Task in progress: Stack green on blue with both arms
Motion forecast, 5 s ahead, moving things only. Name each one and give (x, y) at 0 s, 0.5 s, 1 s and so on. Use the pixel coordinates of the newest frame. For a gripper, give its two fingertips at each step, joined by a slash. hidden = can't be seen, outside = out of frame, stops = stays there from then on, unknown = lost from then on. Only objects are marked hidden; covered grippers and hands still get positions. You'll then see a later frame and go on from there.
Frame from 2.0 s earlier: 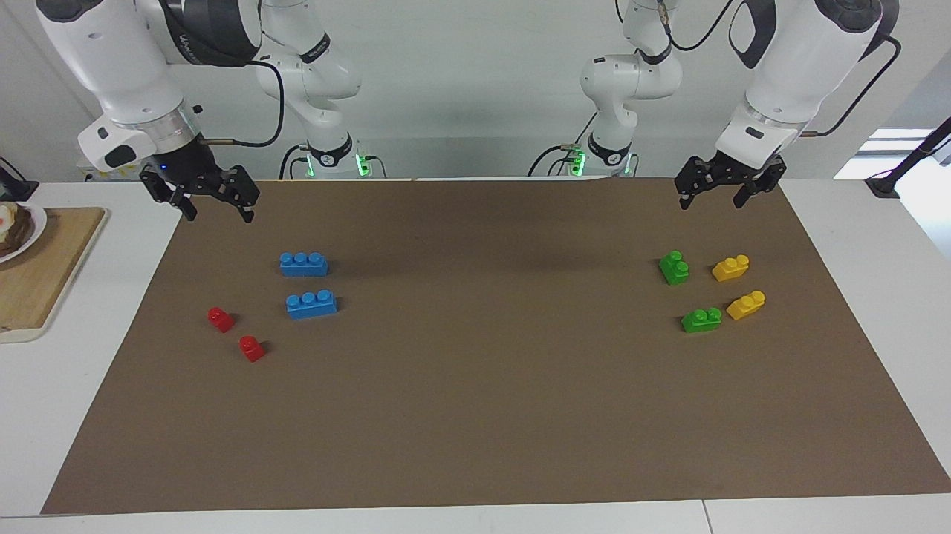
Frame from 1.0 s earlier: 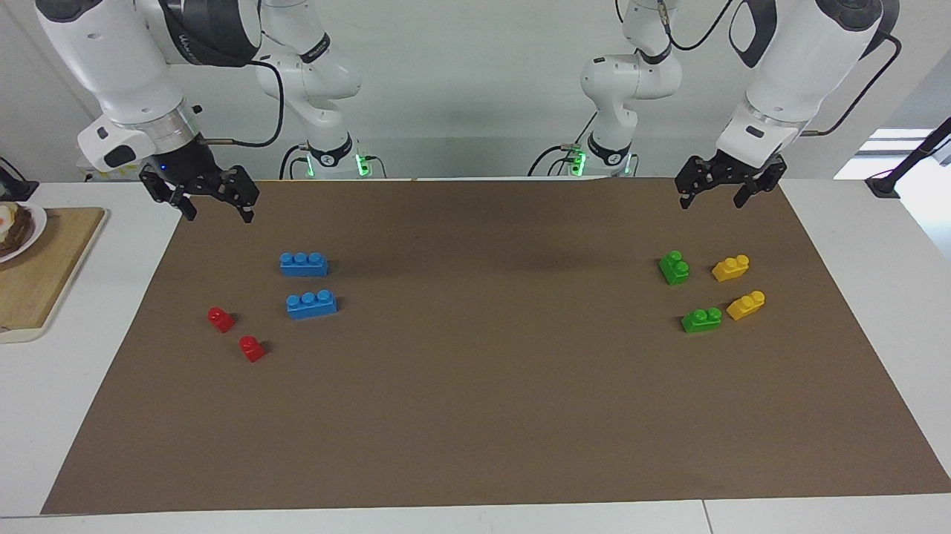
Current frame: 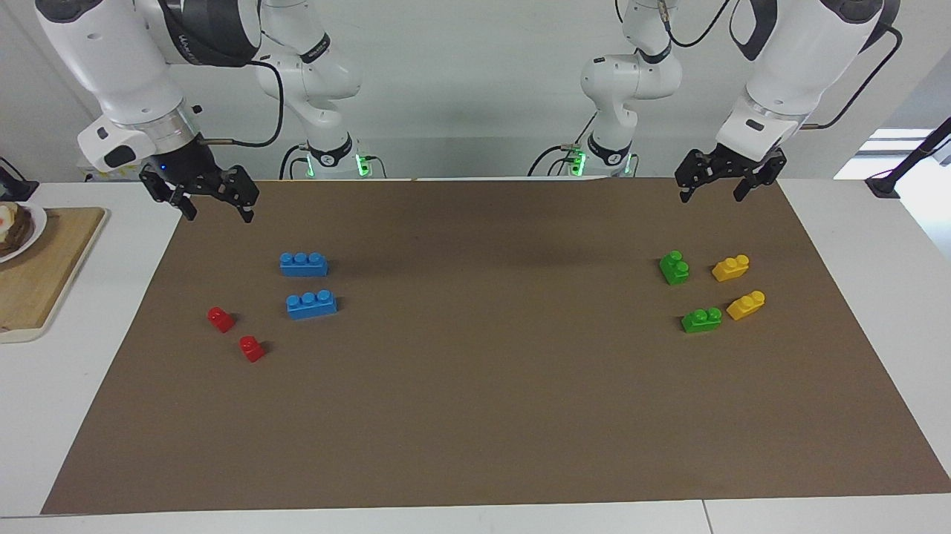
robot's left gripper: (687, 198)/(737, 196) (699, 191)/(746, 187) (694, 200)/(739, 195) (694, 199)/(737, 193) (683, 206)/(724, 201) (686, 221)/(727, 215) (679, 229)/(717, 223) (677, 242)/(715, 235) (671, 259)/(708, 251) (667, 267)/(702, 260) (660, 269)/(695, 264)
robot's right gripper: (194, 216)/(247, 218) (196, 212)/(244, 222) (240, 211)/(257, 242) (251, 231)/(256, 268) (264, 249)/(270, 286) (271, 265)/(276, 301) (284, 276)/(290, 310) (284, 284)/(291, 318) (291, 288)/(296, 321) (292, 291)/(298, 322) (297, 302)/(300, 317)

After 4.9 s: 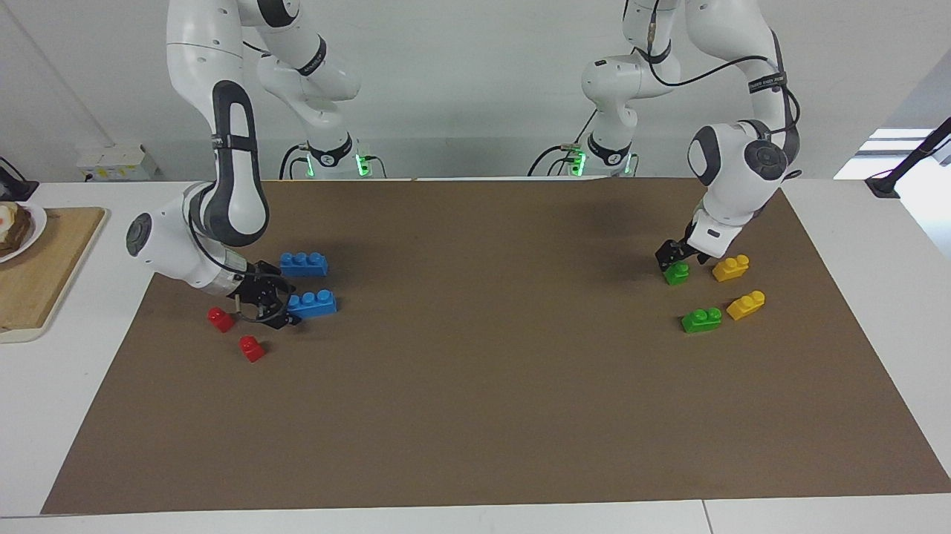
long blue brick: (311, 304) (322, 301) (369, 308) (443, 301) (487, 306) (496, 307) stops
small green brick: (675, 267) (675, 267) (675, 268) (685, 266) (697, 258) (687, 255) (654, 255) (602, 256) (547, 269) (513, 280) (507, 289)
robot's left gripper: (662, 270)/(697, 264) (660, 270)/(694, 264) (668, 270)/(682, 268) (676, 269)/(688, 266) (690, 259)/(703, 254) (682, 260)/(691, 252) (654, 262)/(657, 250) (610, 266)/(605, 253) (543, 276)/(538, 263) (512, 290)/(507, 277) (511, 299)/(505, 286)
robot's right gripper: (295, 298)/(299, 319) (304, 308)/(308, 319) (351, 313)/(352, 326) (429, 302)/(430, 315) (468, 305)/(468, 318) (477, 307)/(477, 320) stops

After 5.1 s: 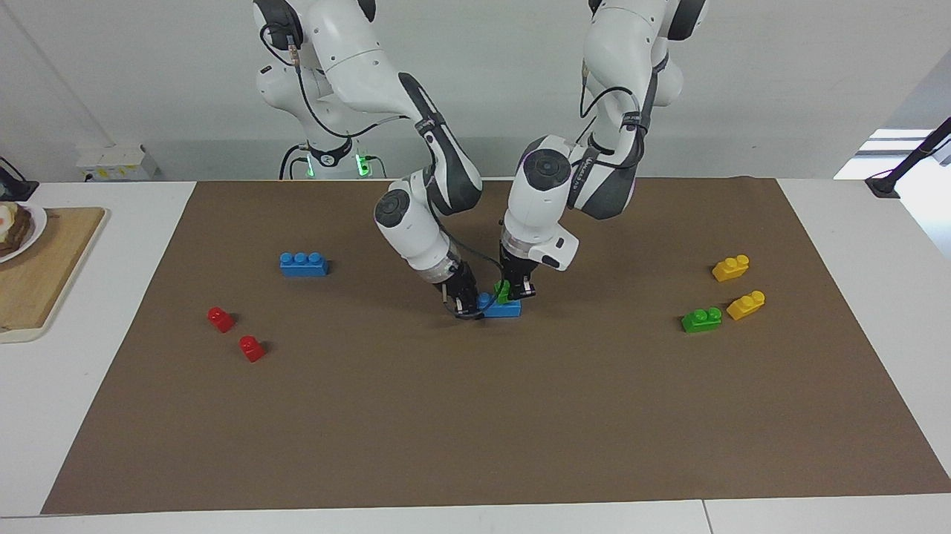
robot's left gripper: (512, 299)/(507, 286) (509, 300)/(504, 288) (506, 301)/(503, 288) (505, 302)/(503, 290) (506, 306)/(503, 289) (513, 308)/(509, 273) (562, 286)/(556, 249) (617, 253)/(622, 217) (666, 228)/(687, 198) (704, 222)/(740, 201) (710, 218)/(748, 203)
robot's right gripper: (480, 305)/(480, 318) (480, 306)/(480, 318) (479, 306)/(479, 318) (479, 306)/(479, 318) (479, 306)/(479, 318) (479, 306)/(479, 318) (472, 304)/(470, 328) (462, 303)/(458, 339) (432, 311)/(430, 347) (358, 312)/(379, 336) (290, 287)/(330, 298)

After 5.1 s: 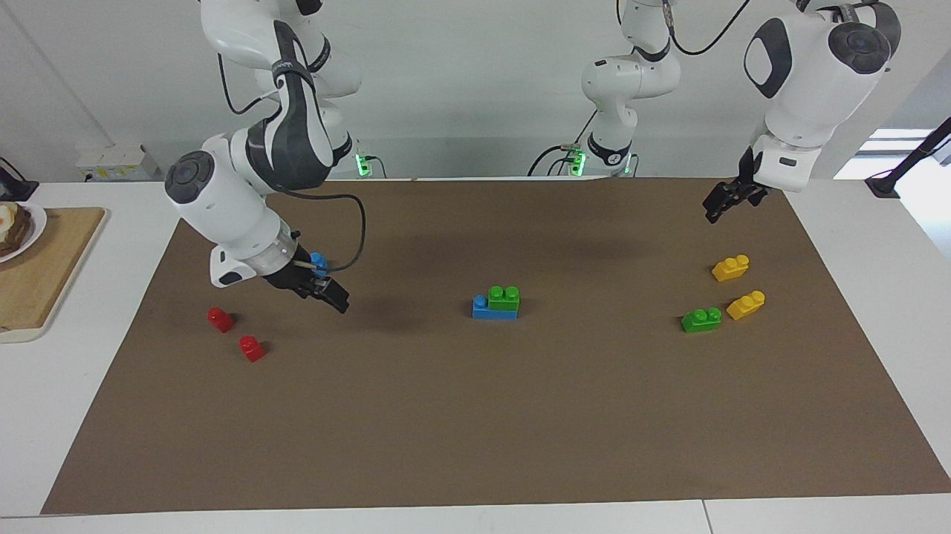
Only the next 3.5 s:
robot's left gripper: (710, 218)/(749, 203) (708, 217)/(752, 211) (695, 217)/(741, 213) (693, 216)/(740, 212) (694, 215)/(740, 211) (689, 215)/(736, 211) (692, 212)/(740, 209) (695, 208)/(744, 205)
robot's right gripper: (276, 277)/(319, 285) (242, 234)/(292, 237) (234, 217)/(285, 220) (232, 218)/(284, 221) (227, 218)/(278, 221) stops

